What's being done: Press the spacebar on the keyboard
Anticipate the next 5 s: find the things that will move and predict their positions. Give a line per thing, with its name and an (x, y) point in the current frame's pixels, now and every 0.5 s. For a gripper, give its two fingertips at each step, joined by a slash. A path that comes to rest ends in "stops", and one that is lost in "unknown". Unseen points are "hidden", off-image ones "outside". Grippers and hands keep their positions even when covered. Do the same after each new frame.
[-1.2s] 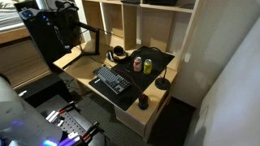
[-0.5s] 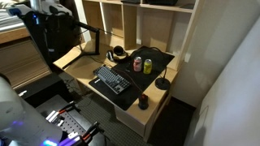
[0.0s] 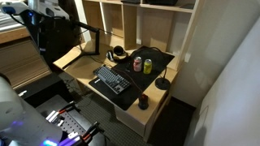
black robot gripper: (53, 49)/(64, 45) (52, 48)/(60, 44) (51, 46)/(56, 43) (50, 44)/(52, 43) (57, 47)/(59, 46) (65, 50)/(66, 49) (70, 53)/(72, 52) (84, 62)/(86, 61) (92, 68)/(94, 67) (99, 72)/(100, 71) (104, 75)/(105, 75)

